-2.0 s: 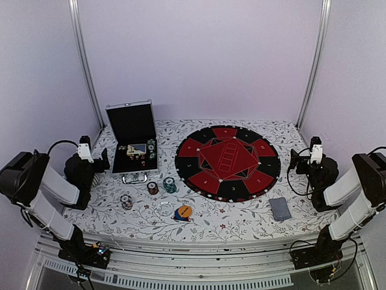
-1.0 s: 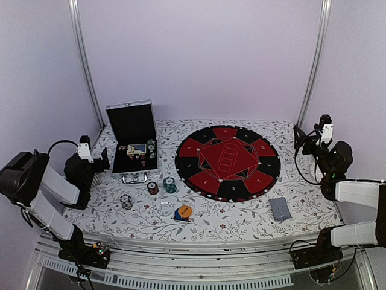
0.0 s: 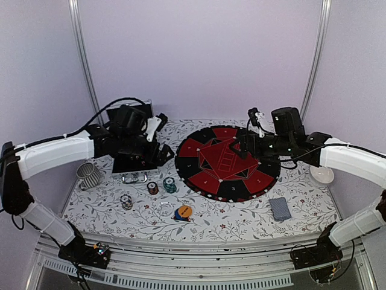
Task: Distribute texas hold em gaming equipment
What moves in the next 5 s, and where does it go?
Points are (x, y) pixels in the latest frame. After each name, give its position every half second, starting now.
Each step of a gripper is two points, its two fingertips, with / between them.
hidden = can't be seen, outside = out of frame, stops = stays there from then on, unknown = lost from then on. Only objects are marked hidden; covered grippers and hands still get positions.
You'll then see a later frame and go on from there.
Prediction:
clear round dealer button: (165, 209) (165, 209) (165, 209) hidden hidden hidden hidden (171, 201) (192, 194) (193, 188) (195, 185)
robot's left gripper: (154, 145)/(173, 155) (160, 171)/(177, 181) (160, 167)/(178, 177) (154, 190)/(169, 203) (151, 210)/(166, 224) (156, 206)/(170, 219) (161, 206)/(170, 215) (159, 201)/(168, 211) (186, 187)/(192, 203) (183, 182)/(189, 198) (184, 180)/(190, 197)
robot's right gripper: (230, 146)/(249, 144) (227, 162)/(247, 159) (208, 174)/(229, 168) (187, 200)/(207, 188) (197, 200)/(218, 188) (202, 205)/(224, 192) (202, 205)/(224, 192) (204, 193)/(226, 185) (195, 178)/(203, 179) (189, 183)/(195, 185) (192, 185)/(193, 185)

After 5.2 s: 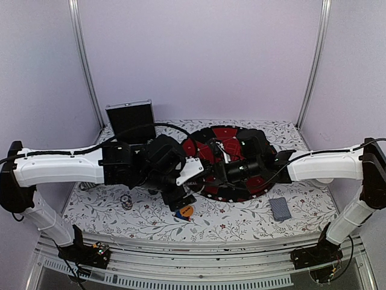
clear round dealer button: (195, 184) (254, 156) (269, 161) (270, 165) hidden hidden hidden hidden hidden hidden hidden
robot's left gripper: (184, 175)/(194, 201) (163, 158)/(178, 175) (156, 165)/(172, 181) (157, 163)/(173, 179) (156, 172)/(171, 189) (155, 196)/(167, 209) (157, 205)/(168, 216) stops
robot's right gripper: (198, 181)/(199, 181) (263, 149)/(264, 151) (272, 160)/(274, 161) (274, 151)/(287, 159) (209, 169)/(227, 163) (190, 200)/(197, 202) (190, 208)/(195, 210) (192, 209)/(195, 210) (190, 208)/(193, 210) stops

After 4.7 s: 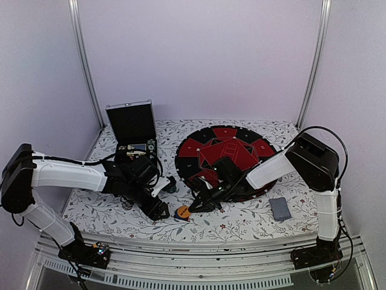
orange big blind button: (184, 211) (184, 209) (180, 200) (172, 197) (171, 196) (166, 200) (166, 212) (169, 216) (170, 217) (171, 216) (170, 211)
blue small blind button: (182, 213) (182, 214) (182, 214) (182, 214) (182, 214) (182, 214) (182, 214) (183, 214) (183, 214) (185, 214) (200, 206)
robot's left gripper: (158, 206)/(169, 217) (162, 204)/(172, 214) (166, 191)/(173, 198) (167, 190)/(172, 194) (170, 198)/(170, 198) (165, 196)/(165, 196) (165, 213)/(165, 213) (168, 218)/(168, 218) (170, 219)/(170, 219) (170, 218)/(170, 218) (169, 213)/(169, 214)
robot's right gripper: (191, 210)/(191, 211) (191, 207)/(191, 208) (188, 195)/(188, 196) (179, 194)/(179, 194) (179, 194)/(179, 194) (176, 190)/(183, 190) (185, 209)/(194, 208) (185, 213)/(192, 214) (186, 214)/(189, 214) (189, 213)/(190, 213) (202, 206)/(203, 206)

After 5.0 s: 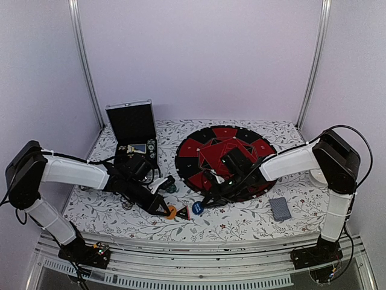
orange big blind button: (170, 212) (169, 191) (168, 190) (172, 168) (181, 162) (185, 160) (185, 163) stops
blue small blind button: (198, 208) (228, 180) (232, 187) (234, 191) stops
robot's left gripper: (169, 213)/(169, 214) (168, 193)/(168, 193) (166, 190)/(166, 191) (170, 169)/(170, 169) (193, 149)/(193, 149) (184, 161)/(185, 161) (175, 160)/(185, 160) (168, 121)/(182, 125) (139, 147)/(155, 152) (138, 174)/(154, 180) (163, 168)/(180, 179)
robot's right gripper: (202, 206)/(203, 206) (233, 179)/(233, 179) (238, 188)/(239, 189) (241, 169)/(257, 175) (243, 171)/(261, 174) (245, 174)/(263, 178) (242, 176)/(260, 179) (242, 170)/(261, 173) (258, 153)/(279, 155) (256, 159)/(277, 161) (252, 167)/(273, 168)

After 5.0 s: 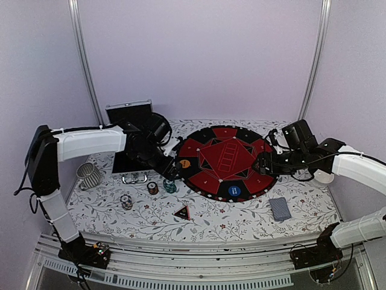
green poker chip stack: (169, 182) (169, 182) (169, 182) hidden hidden hidden hidden hidden hidden (226, 211) (226, 211)
robot's left gripper: (164, 167)/(181, 177) (162, 173)/(175, 181) (164, 181)/(174, 186) (166, 182)/(172, 186) (175, 173)/(182, 178) (214, 185)/(219, 192) (224, 203)/(228, 210) (223, 209)/(227, 217) (224, 208)/(228, 217) (226, 199)/(232, 215) (162, 152)/(179, 164)
robot's right gripper: (252, 166)/(273, 167) (250, 168)/(271, 169) (250, 169)/(271, 170) (249, 170)/(270, 170) (250, 170)/(271, 171) (260, 168)/(280, 170) (260, 169)/(280, 170) (258, 172)/(277, 174) stops

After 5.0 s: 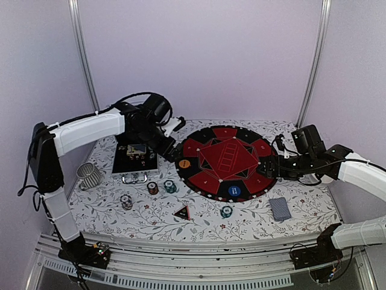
green poker chip stack: (169, 185) (169, 185) (169, 185) (169, 185) hidden hidden hidden hidden (168, 161) (168, 161) hidden
robot's left gripper: (166, 149)/(183, 160) (161, 175)/(176, 185) (165, 180)/(175, 187) (166, 187)/(175, 193) (167, 185)/(175, 192) (169, 186)/(174, 190) (170, 173)/(176, 178) (166, 159)/(172, 162) (164, 161)/(170, 164) (163, 159)/(173, 164) (166, 135)/(180, 143)

